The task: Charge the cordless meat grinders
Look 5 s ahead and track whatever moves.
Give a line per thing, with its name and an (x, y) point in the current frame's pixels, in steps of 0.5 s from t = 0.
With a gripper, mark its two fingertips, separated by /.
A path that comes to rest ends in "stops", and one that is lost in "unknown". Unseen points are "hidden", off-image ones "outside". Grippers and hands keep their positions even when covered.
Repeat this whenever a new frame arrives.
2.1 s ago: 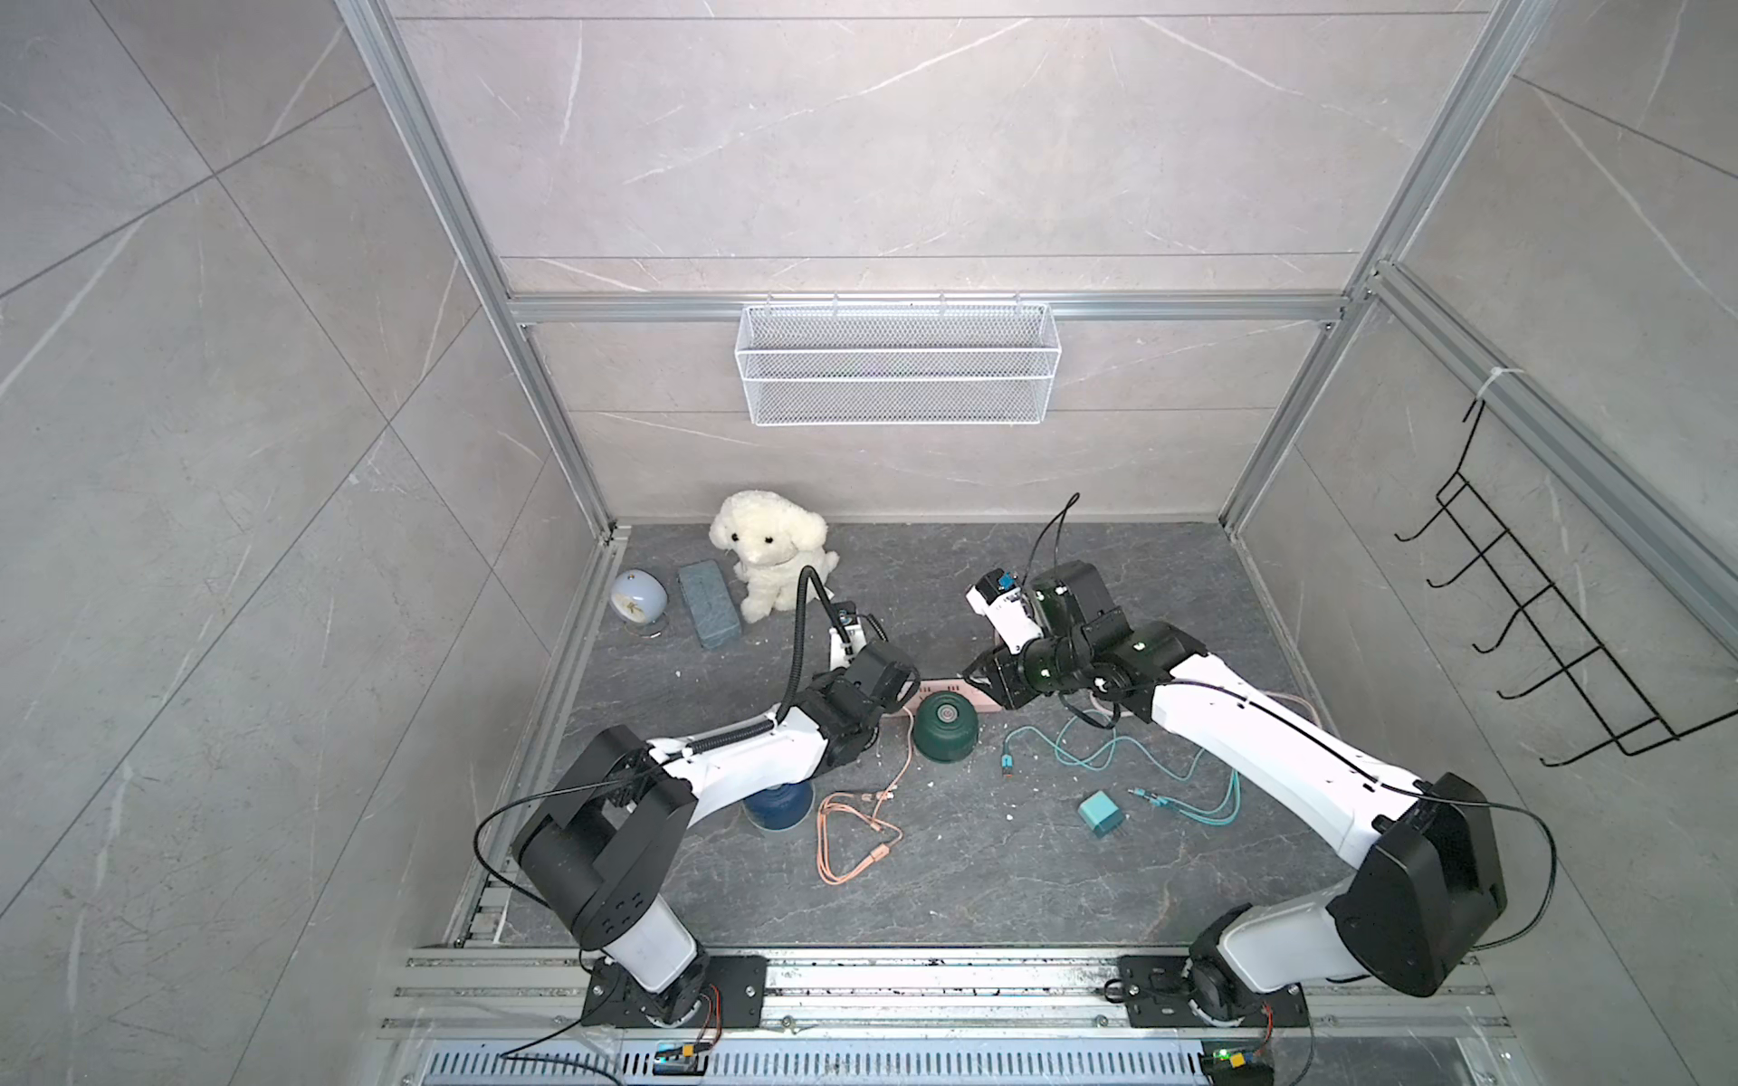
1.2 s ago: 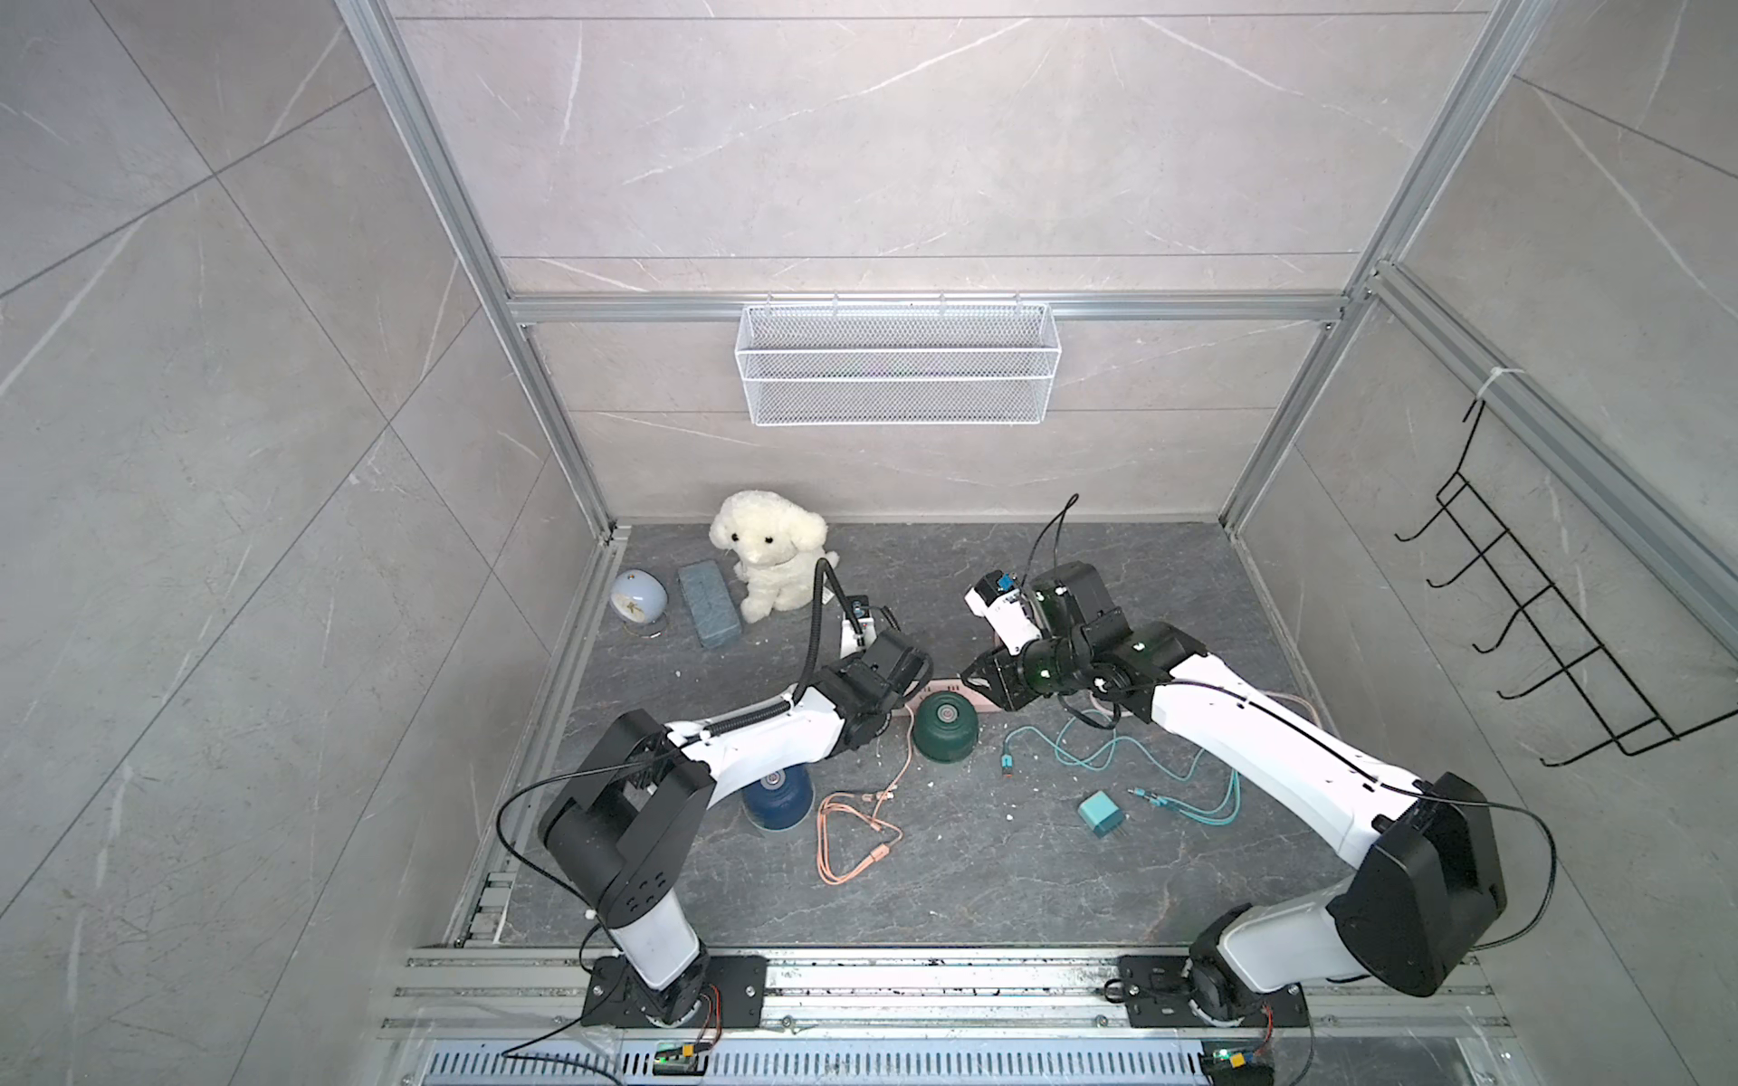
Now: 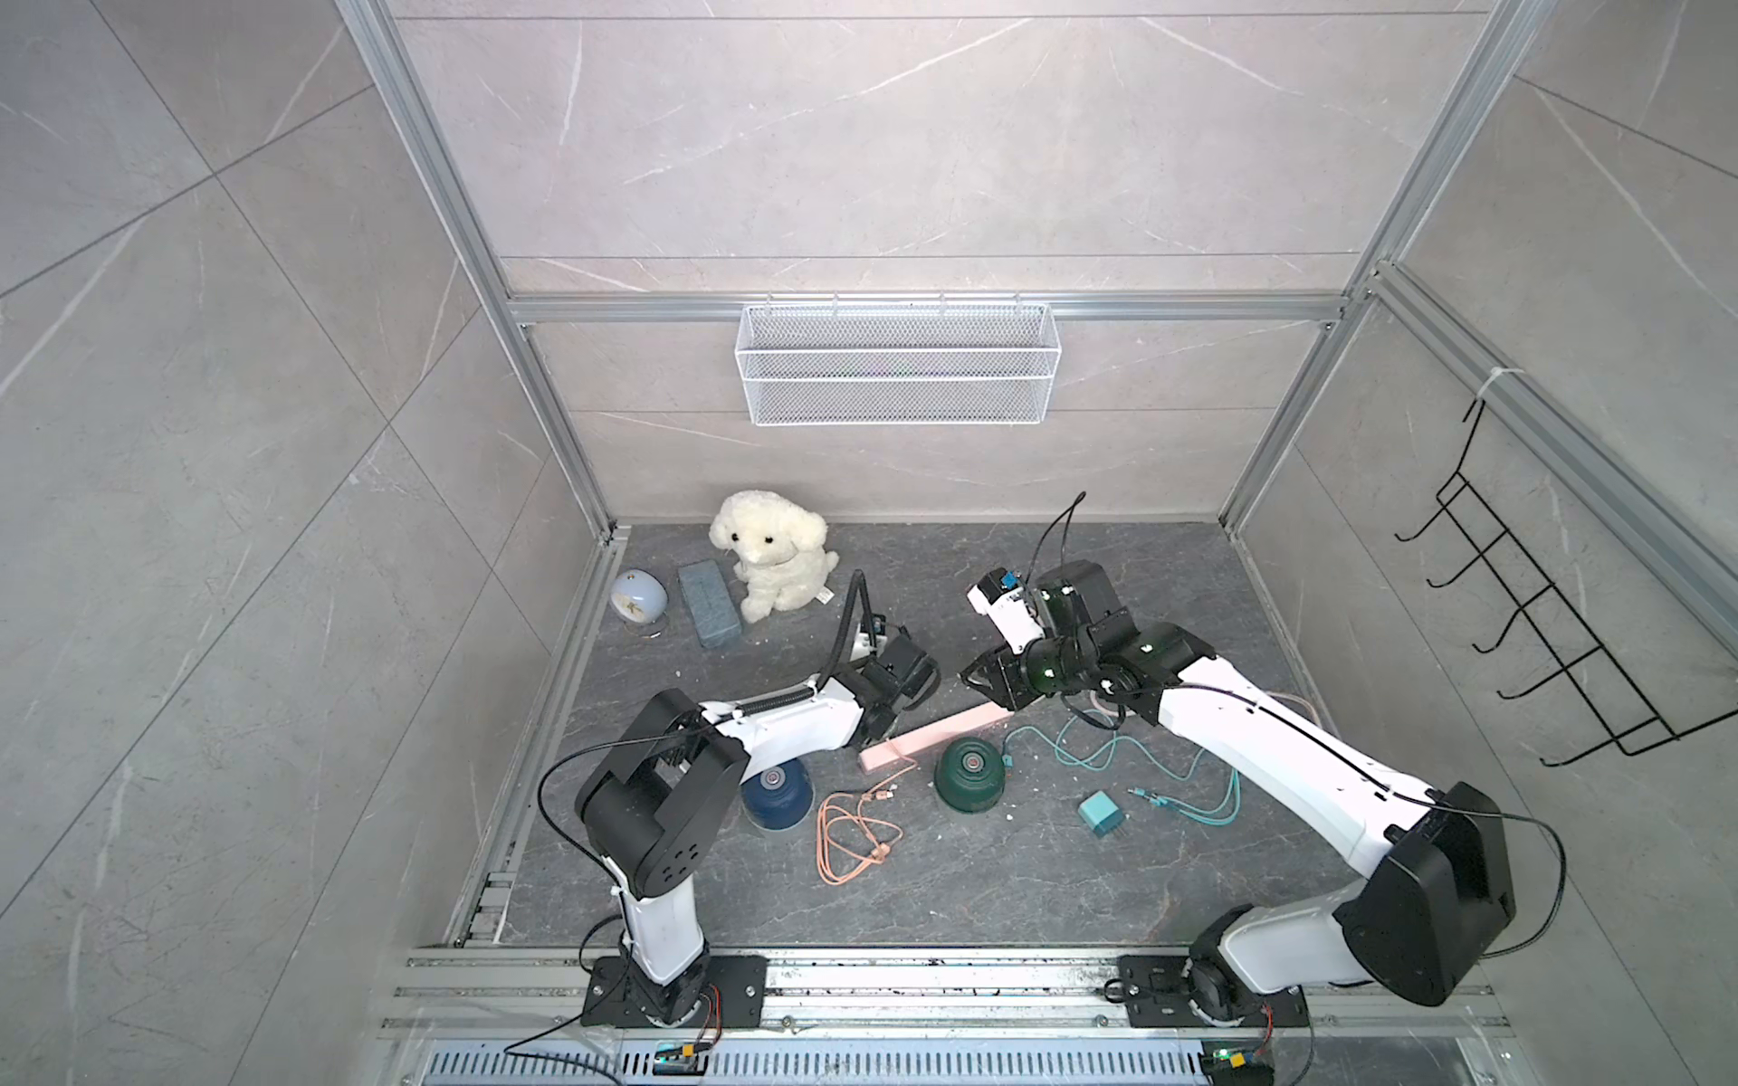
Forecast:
pink power strip: (934, 733) (931, 711) (927, 697) (922, 682) stops
orange charging cable: (858, 828) (861, 823) (861, 819) (861, 816) (861, 814) (861, 814) (861, 814) (861, 813) (861, 810) (871, 785) (892, 800)
robot's left gripper: (850, 691)/(853, 691) (858, 646)/(861, 647) (856, 627)/(858, 628) (825, 639)/(874, 645) (790, 625)/(849, 626) (758, 677)/(816, 672) (752, 681)/(810, 673) (749, 680)/(807, 672) (749, 680)/(808, 672) (798, 671)/(847, 675) (831, 681)/(872, 689)
robot's right gripper: (963, 678)/(977, 670) (962, 676)/(978, 667) (962, 675)/(978, 667) (960, 676)/(978, 667) (957, 677)/(976, 665) (885, 781)/(910, 762) (858, 809)/(889, 798) (839, 789)/(851, 785) (847, 778)/(850, 777) (893, 715)/(895, 714) (894, 738)/(896, 736)

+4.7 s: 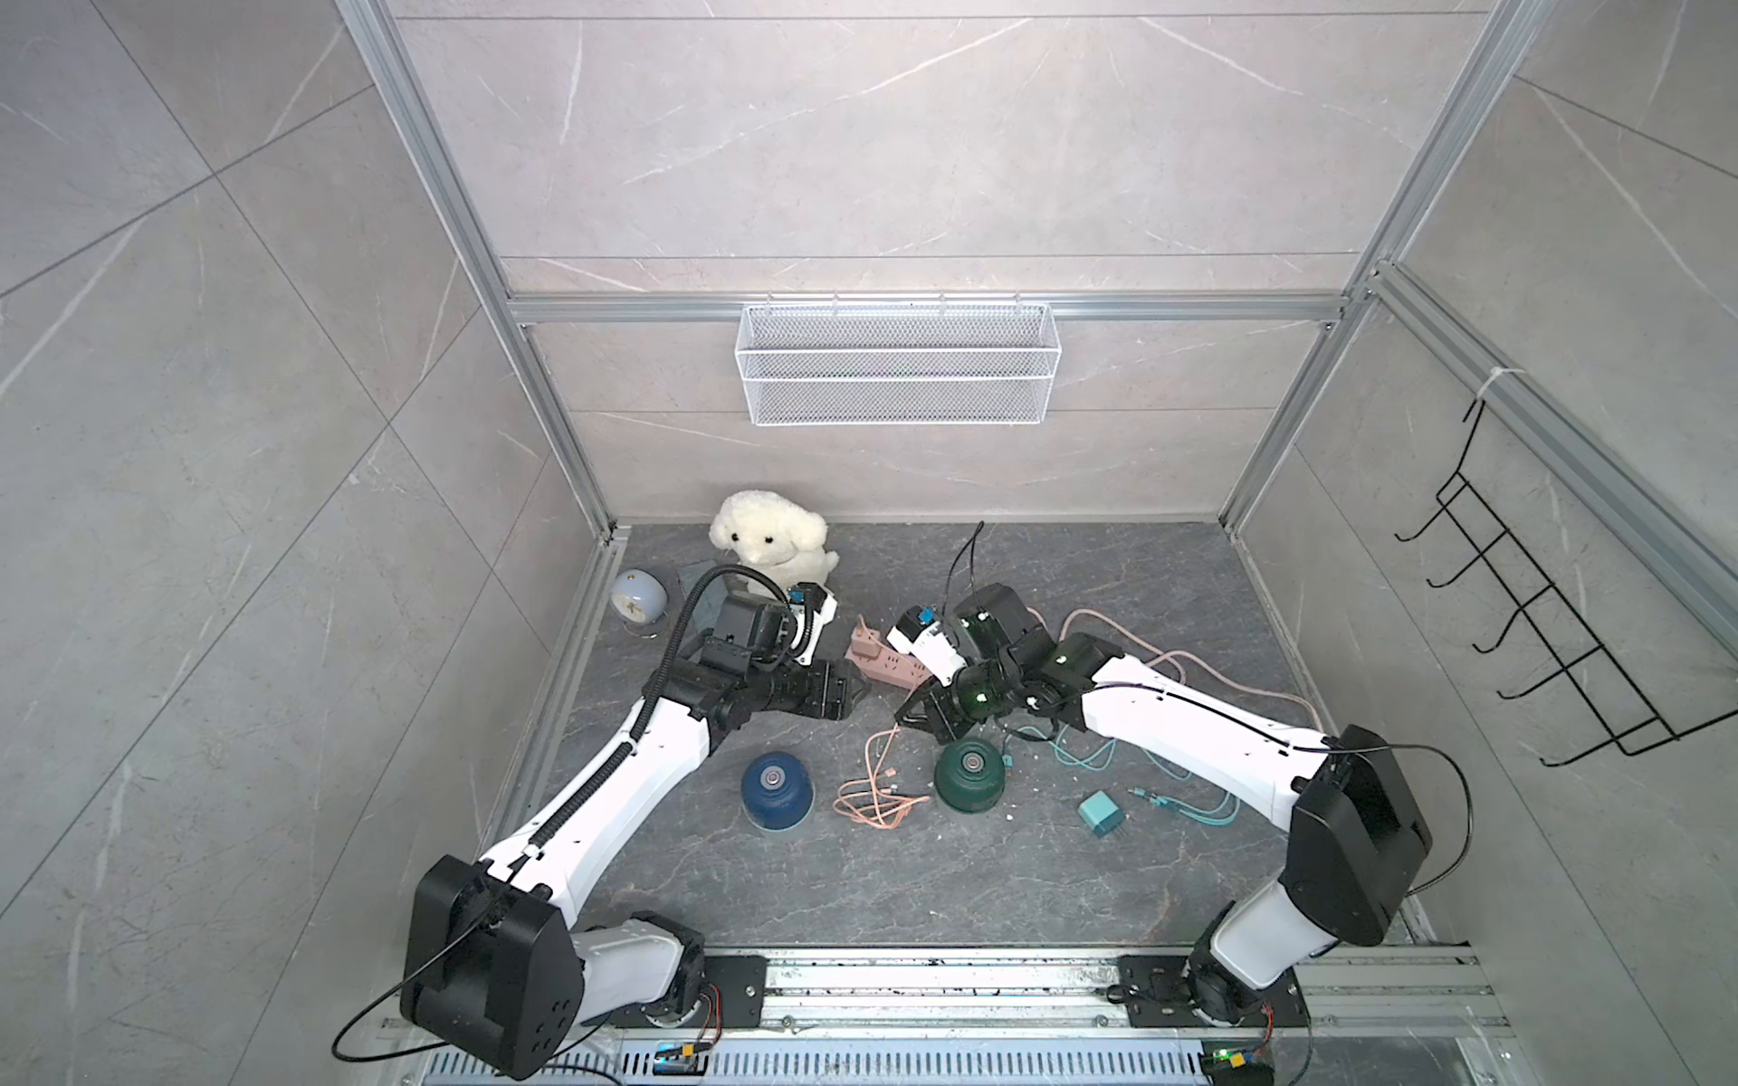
orange charging cable: (877, 782) (902, 812) (905, 819) (907, 823) (907, 823) (907, 823) (901, 824) (888, 820) (877, 806) (891, 804) (896, 804)
robot's left gripper: (825, 678)/(868, 686) (829, 675)/(868, 681) (846, 719)/(878, 720) (854, 788)/(874, 786) (853, 821)/(872, 819) (858, 821)/(879, 820) (871, 818)/(873, 818) (838, 791)/(840, 790) (836, 751)/(839, 750) (854, 743)/(856, 742) (856, 733)/(858, 732)
robot's right gripper: (899, 718)/(900, 716) (913, 769)/(914, 767) (962, 793)/(964, 789) (963, 788)/(969, 778) (955, 789)/(962, 778) (952, 790)/(959, 779) (954, 788)/(960, 778) (924, 808)/(929, 797) (881, 800)/(890, 784) (856, 787)/(871, 768) (845, 774)/(847, 772)

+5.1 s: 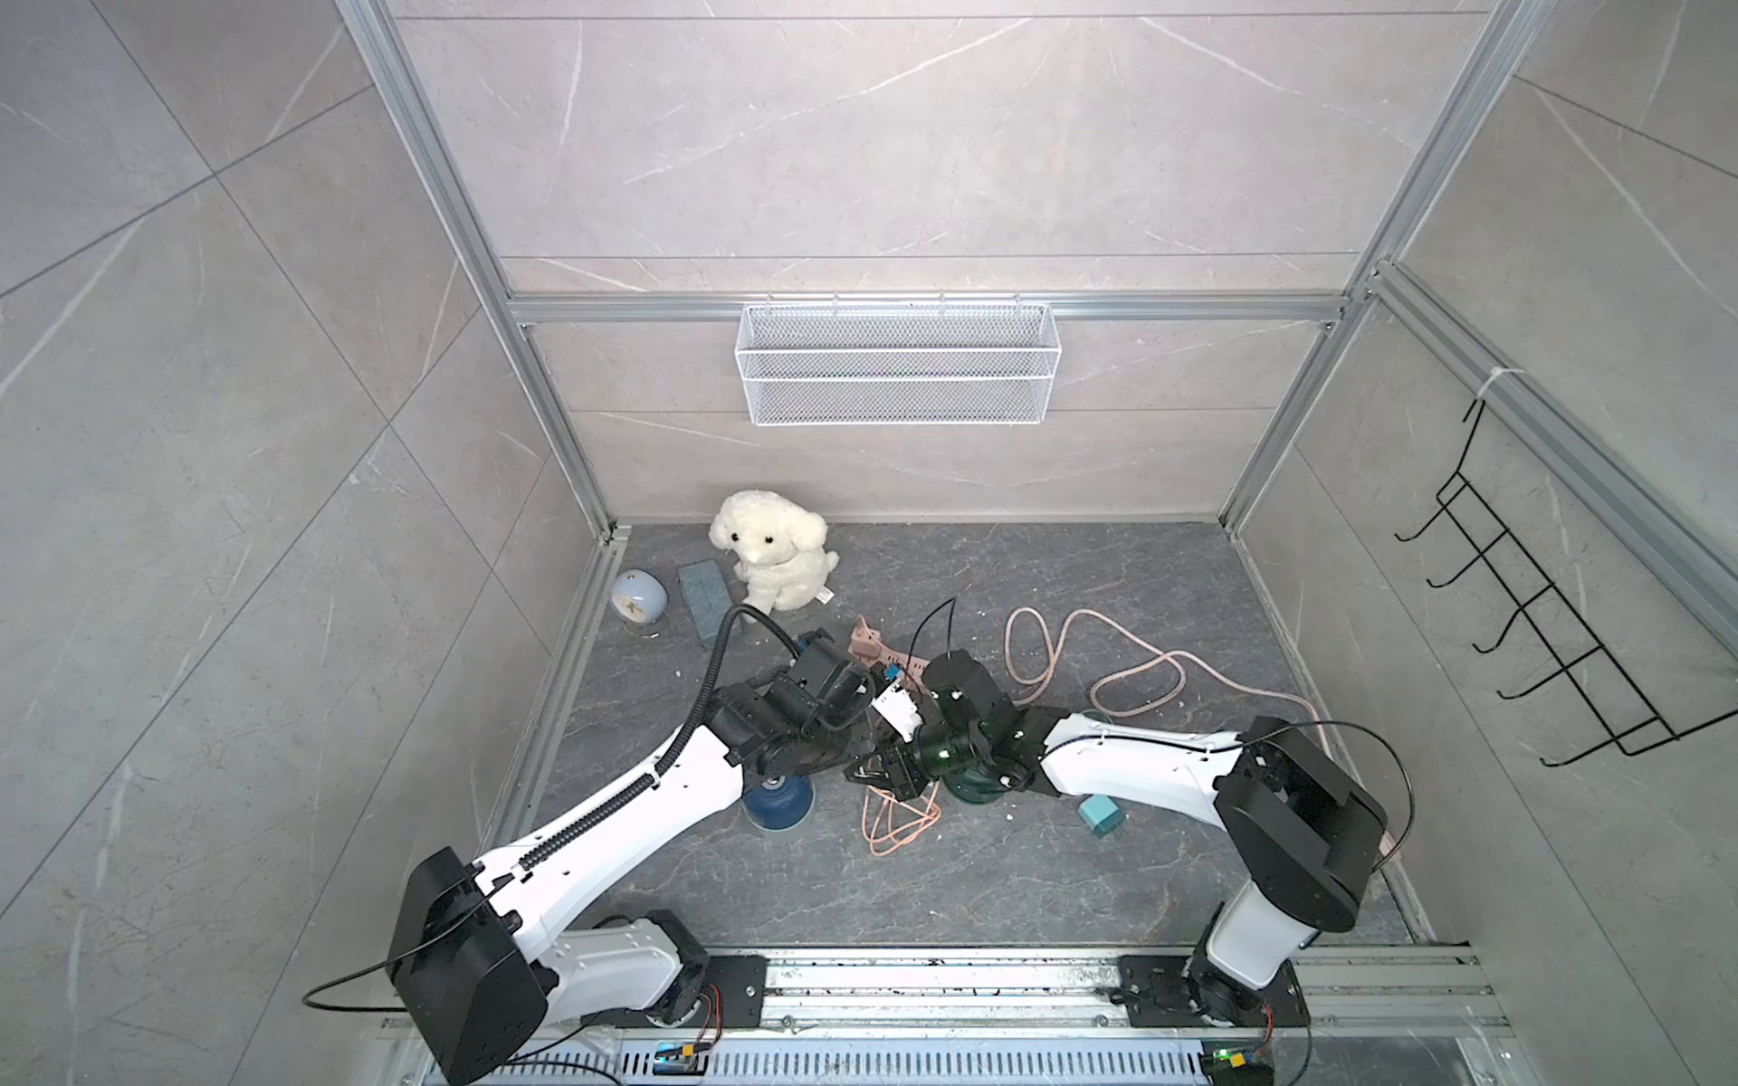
robot's left gripper: (856, 733)/(858, 732) (820, 712)/(858, 696) (860, 717)/(884, 709) (874, 709)/(877, 708) (870, 708)/(874, 707) (869, 705)/(872, 704) (868, 702)/(870, 701) (866, 703)/(869, 702) (797, 695)/(833, 682) (727, 801)/(781, 777) (733, 796)/(796, 763)
robot's right gripper: (847, 775)/(848, 774) (862, 781)/(862, 780) (867, 779)/(867, 779) (867, 782)/(868, 781) (873, 757)/(876, 751) (869, 740)/(871, 734) (863, 735)/(865, 730) (862, 731)/(862, 730) (870, 745)/(870, 745) (852, 813)/(853, 812) (822, 848)/(823, 847)

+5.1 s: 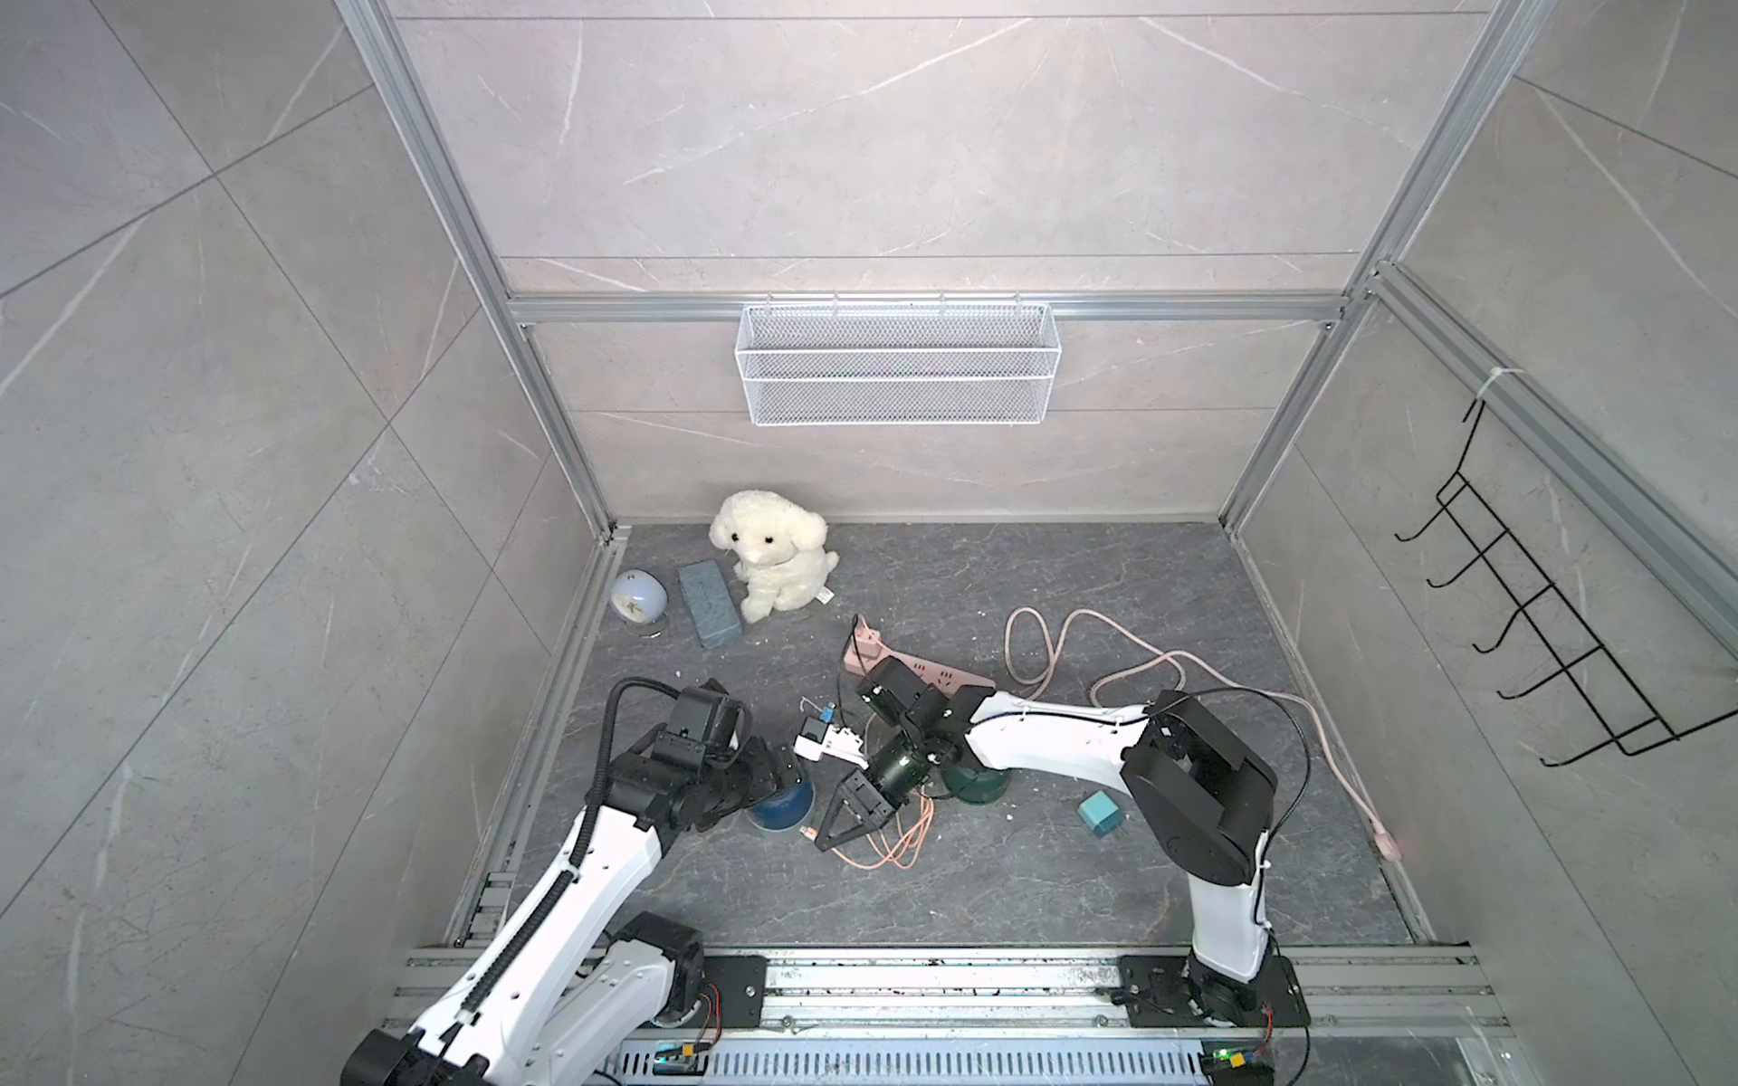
robot's right gripper: (820, 846)/(820, 845) (819, 835)/(820, 835) (821, 803)/(822, 803) (812, 815)/(813, 814) (806, 812)/(806, 812) (808, 821)/(809, 821) (826, 821)/(827, 821) (842, 816)/(843, 816) (842, 809)/(843, 809) (844, 810)/(845, 810) (824, 801)/(825, 801)

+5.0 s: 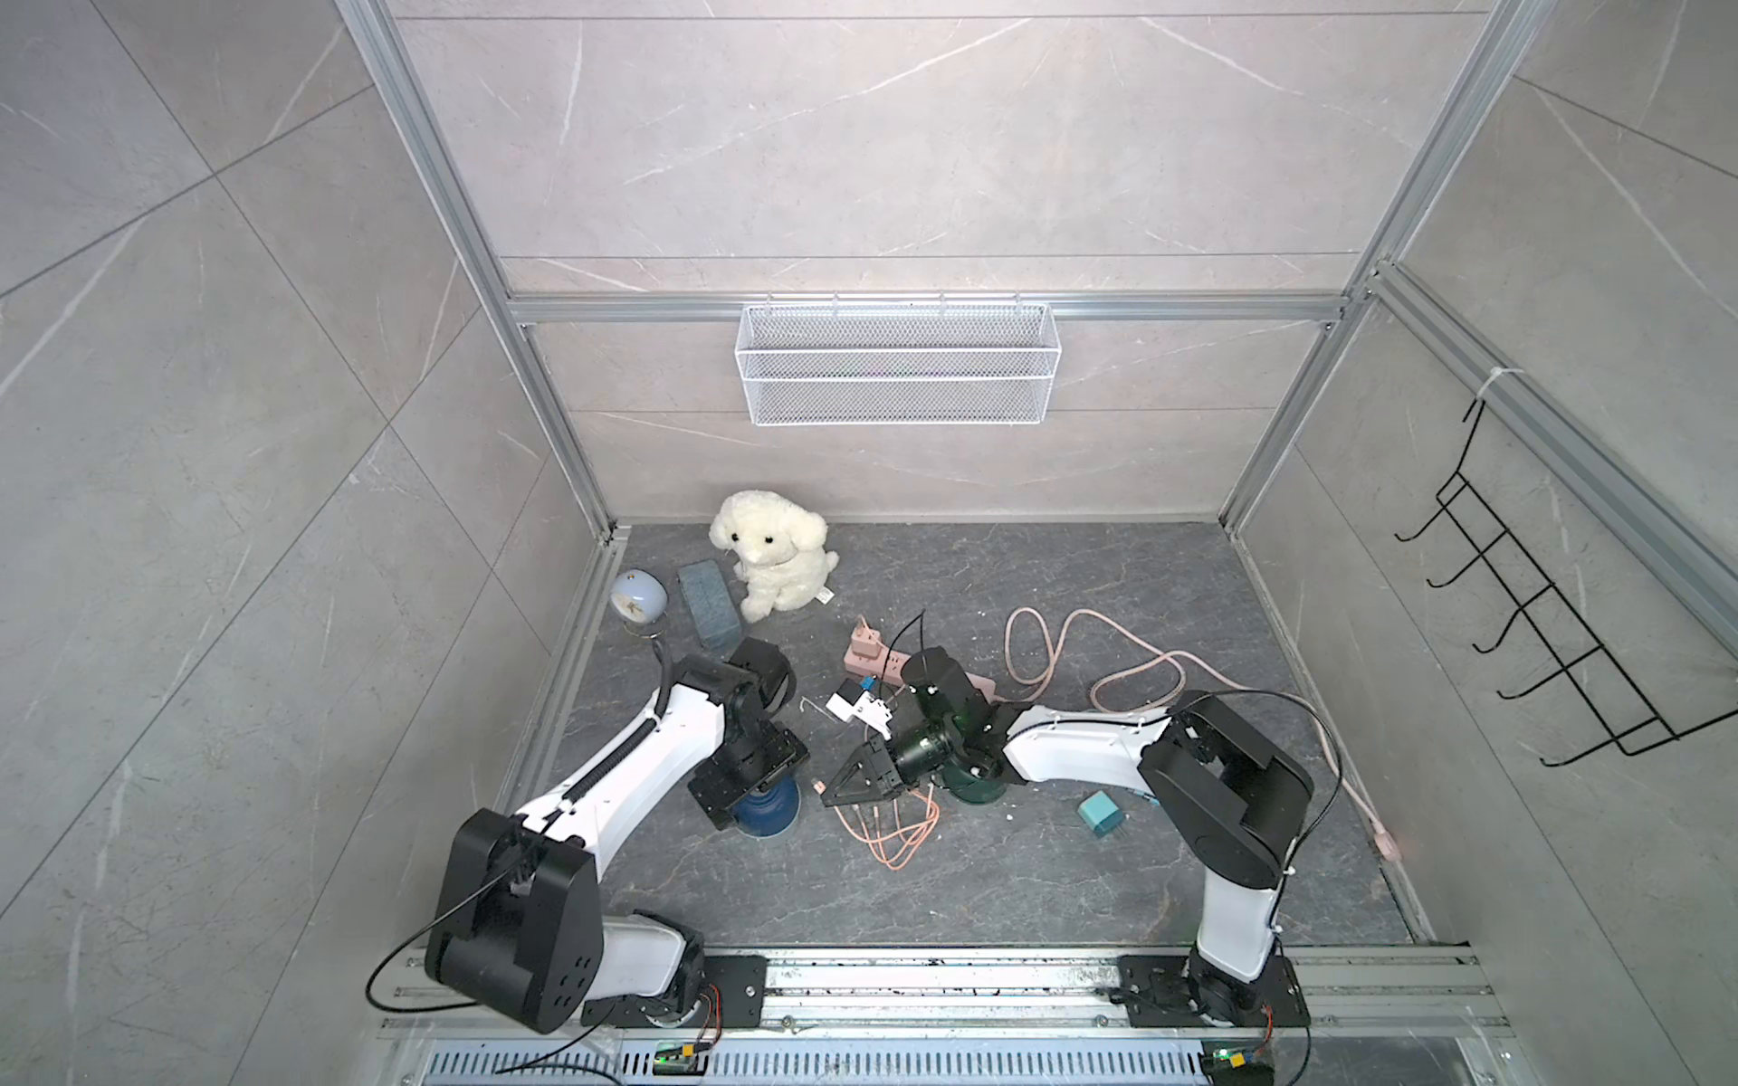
blue meat grinder: (766, 798) (760, 795) (760, 795) (760, 793) (769, 782) (777, 774) (787, 760) (789, 756) stops
robot's left gripper: (735, 820)/(788, 776) (733, 820)/(775, 766) (734, 821)/(774, 765) (736, 821)/(776, 766) (743, 803)/(785, 750) (749, 790)/(795, 742) (759, 774)/(807, 731) (759, 768)/(813, 732) stops
robot's right gripper: (824, 801)/(825, 801) (802, 821)/(803, 821) (793, 823)/(793, 823) (783, 816)/(784, 816) (787, 816)/(788, 816) (793, 812)/(794, 812) (801, 800)/(802, 801) (811, 781)/(811, 781) stops

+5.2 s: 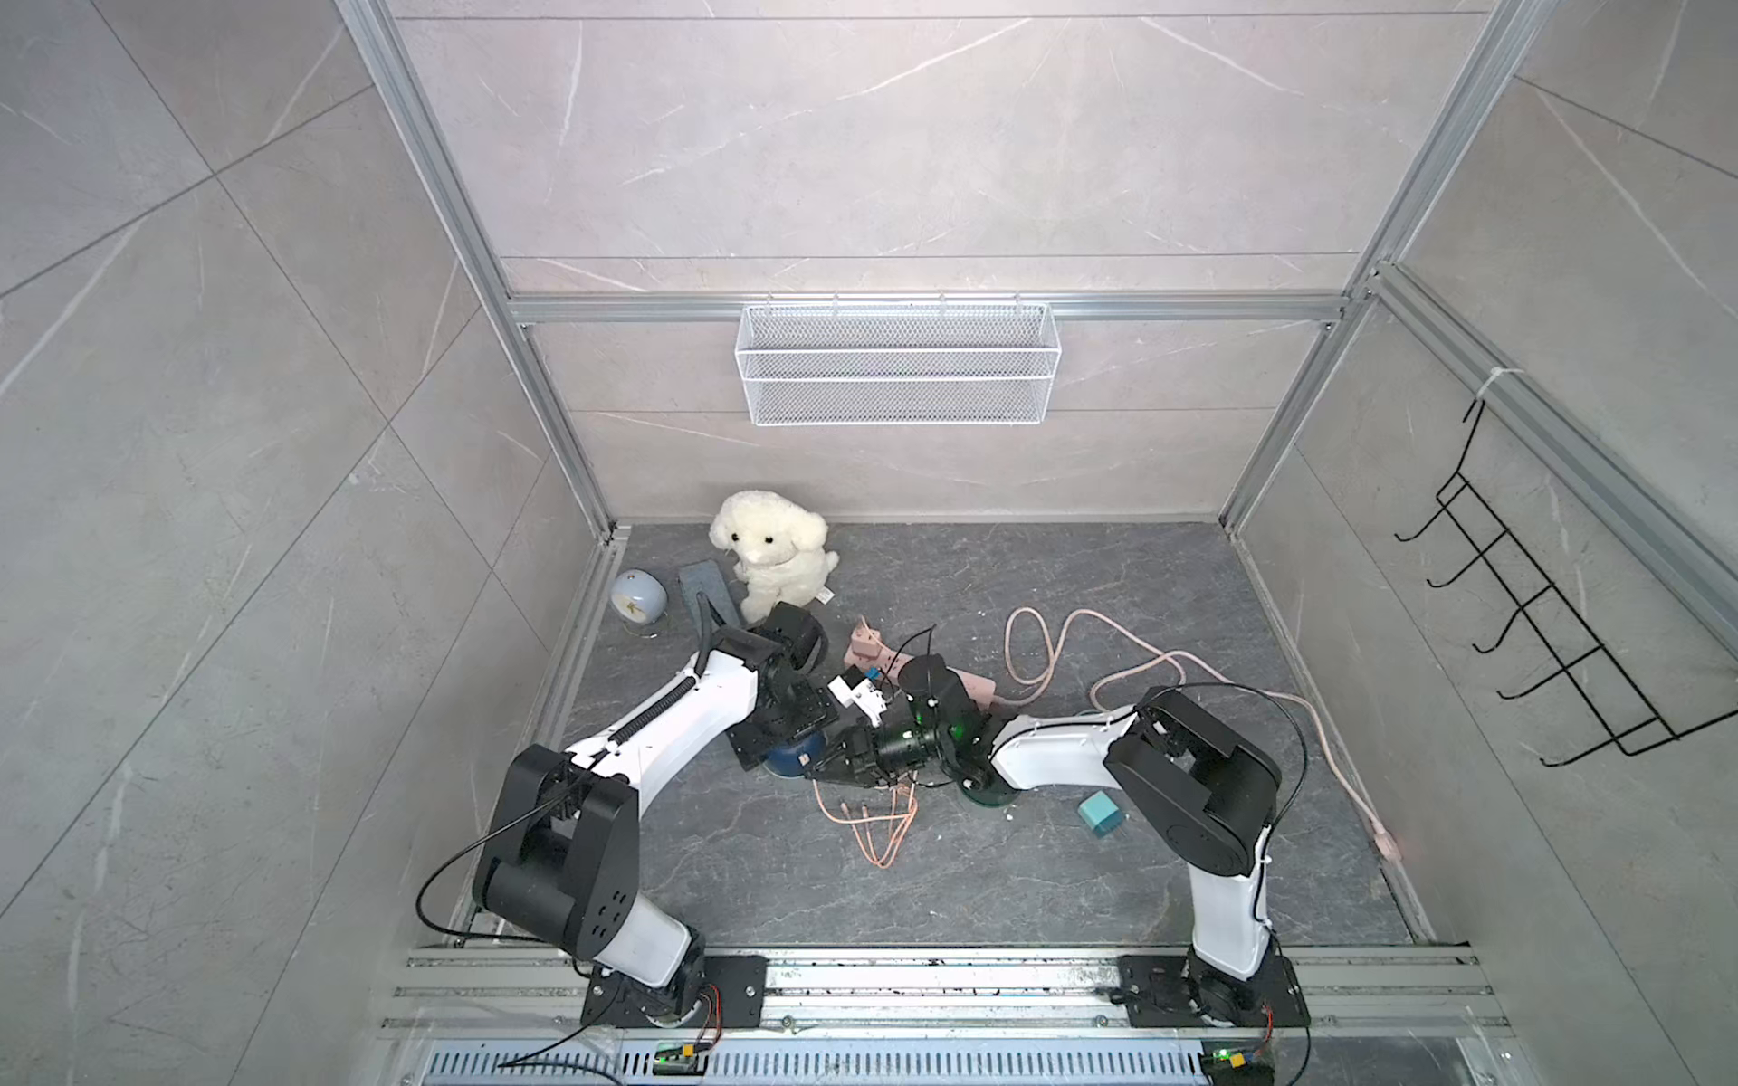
blue meat grinder: (796, 744) (797, 743) (798, 741) (798, 738) (799, 737) (801, 732) (801, 726) (803, 722) (803, 731) (771, 736) (725, 728)
orange charging cable: (874, 809) (874, 808) (874, 806) (874, 806) (874, 806) (874, 803) (872, 800) (873, 798) (874, 799) (859, 793) (836, 782)
robot's left gripper: (766, 756)/(821, 725) (769, 752)/(824, 722) (769, 751)/(825, 722) (770, 751)/(826, 722) (770, 750)/(826, 722) (774, 742)/(830, 715) (777, 734)/(832, 708) (777, 732)/(832, 705) (780, 740)/(837, 717) (736, 756)/(795, 733) (674, 711)/(731, 682)
robot's right gripper: (806, 772)/(807, 773) (807, 768)/(808, 769) (811, 767)/(812, 767) (812, 766)/(813, 767) (809, 764)/(811, 764) (811, 754)/(811, 755) (811, 746)/(812, 747) (811, 741)/(814, 742) (823, 745)/(835, 751) (877, 706)/(892, 711) (937, 696)/(960, 698)

